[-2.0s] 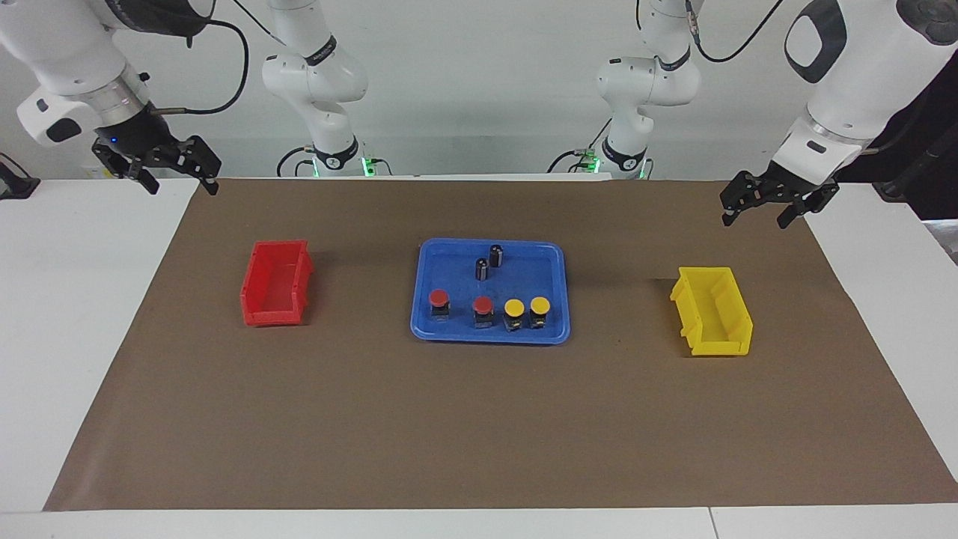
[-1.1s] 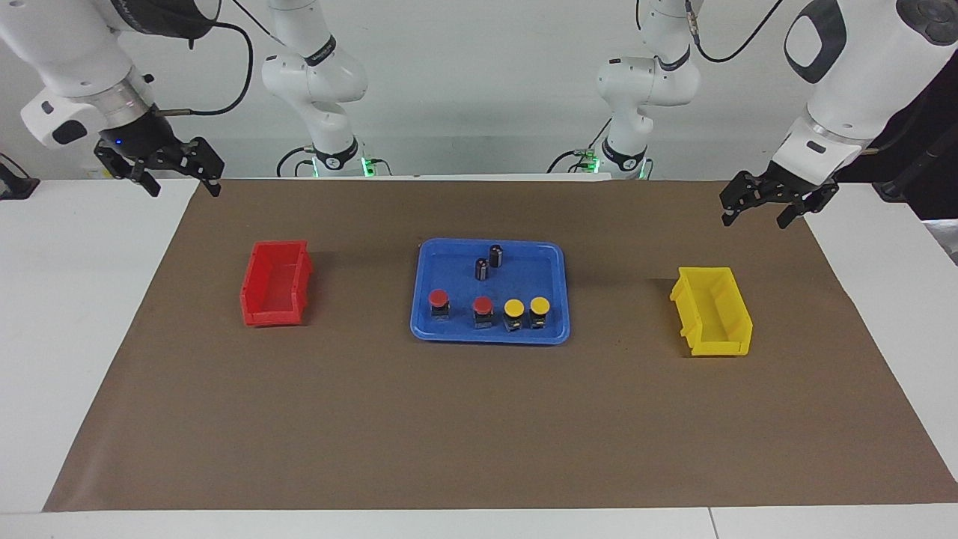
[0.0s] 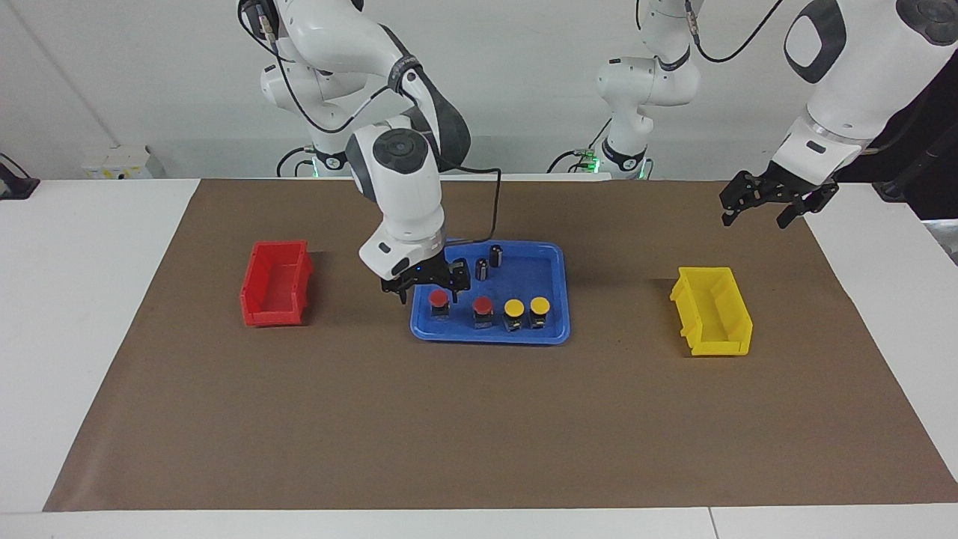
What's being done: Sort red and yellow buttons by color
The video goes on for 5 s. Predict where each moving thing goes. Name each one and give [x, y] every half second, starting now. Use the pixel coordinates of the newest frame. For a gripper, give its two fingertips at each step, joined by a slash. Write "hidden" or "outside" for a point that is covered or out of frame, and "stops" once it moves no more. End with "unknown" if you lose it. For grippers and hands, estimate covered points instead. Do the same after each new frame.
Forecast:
red button: [439, 304] [439, 304] [439, 304] [439, 304] [436, 307] [354, 271] [273, 252] [268, 258] [277, 267] stops
yellow button: [539, 311] [539, 311] [539, 311] [539, 311] [539, 311] [539, 311] [539, 311] [539, 311] [539, 311] [550, 304] [646, 291]
robot's left gripper: [729, 222]/[781, 223] [729, 222]/[781, 223] [730, 222]/[781, 223] [706, 235]/[758, 235] [600, 281]/[647, 277] [545, 302]/[580, 299] [525, 296]/[558, 294] [527, 303]/[558, 301] [528, 309]/[558, 307] [538, 309]/[556, 307] [637, 277]/[658, 275]
robot's right gripper: [406, 301]/[452, 300] [420, 297]/[463, 296] [422, 298]/[458, 297] [426, 303]/[452, 302] [429, 305]/[447, 304] [348, 270]/[369, 269] [252, 245]/[271, 242] [256, 257]/[275, 255] [266, 266]/[284, 265] stops

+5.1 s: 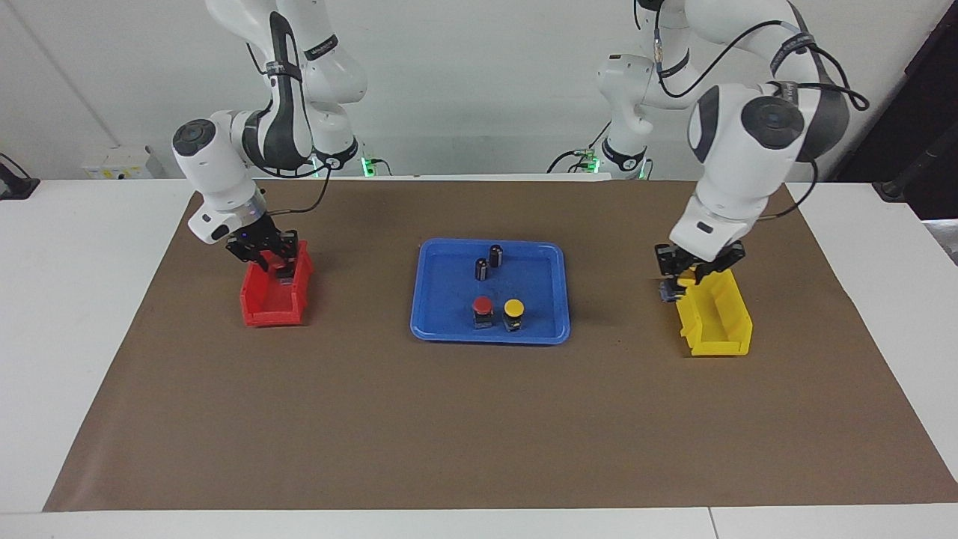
red button: [482, 311] [482, 311] [482, 311] [482, 311] [482, 311] [482, 311] [482, 311] [482, 311] [469, 310] [407, 297] [302, 276]
yellow button: [677, 287] [741, 292] [717, 293] [708, 299] stops
robot's left gripper: [672, 283]/[694, 281] [743, 291]/[764, 290] [714, 288]/[733, 288] [702, 299]/[720, 300] [702, 300]/[728, 300] [719, 280]/[761, 280] [729, 217]/[781, 221] [706, 217]/[758, 223] [705, 228]/[757, 233] [595, 286]/[642, 286] [514, 305]/[558, 302]
robot's right gripper: [267, 269]/[291, 267] [256, 267]/[286, 263] [288, 265]/[335, 258] [402, 288]/[450, 286] [467, 309]/[511, 310] [462, 311]/[501, 312] [465, 313]/[501, 313] [465, 311]/[499, 311] [470, 311]/[490, 311] [388, 292]/[409, 292] [247, 270]/[268, 267]

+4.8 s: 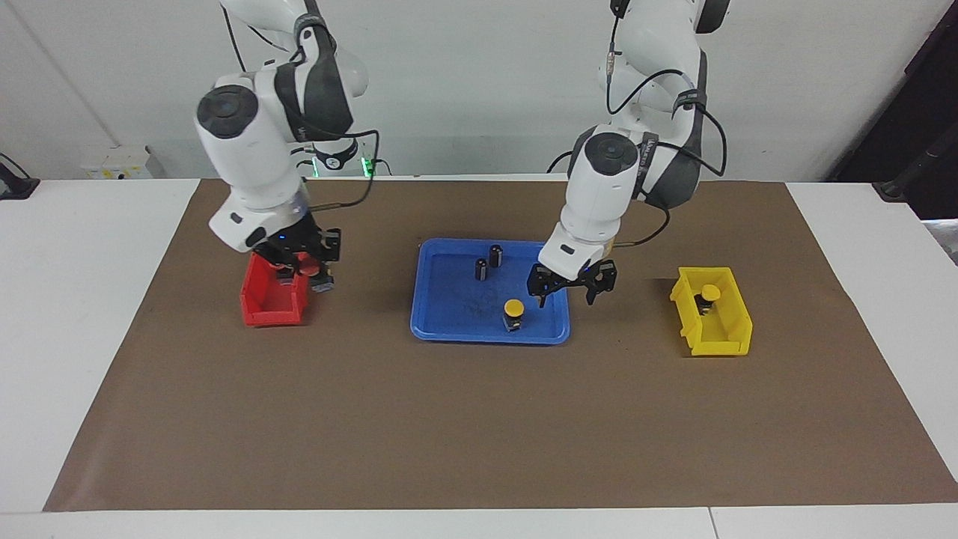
red button: [316, 275] [271, 278] [269, 284] [274, 291] stops
yellow button: [513, 314] [513, 314] [513, 314] [518, 312] [535, 302] [607, 298] [709, 307] [738, 319] [738, 325] [726, 323] [720, 328]
robot's left gripper: [530, 306]/[574, 303] [501, 312]/[543, 308] [496, 310]/[537, 307] [502, 310]/[520, 308] [507, 308]/[525, 305] [593, 278]/[613, 275] [727, 301]/[748, 299] [730, 310]/[750, 309] [733, 315]/[752, 313] [721, 314]/[739, 313] [713, 320]/[731, 318]
robot's right gripper: [275, 268]/[296, 266] [243, 276]/[262, 272] [256, 283]/[275, 280] [264, 290]/[282, 287] [265, 292]/[287, 288] [240, 284]/[280, 277] [208, 241]/[260, 237] [165, 191]/[223, 191] stops

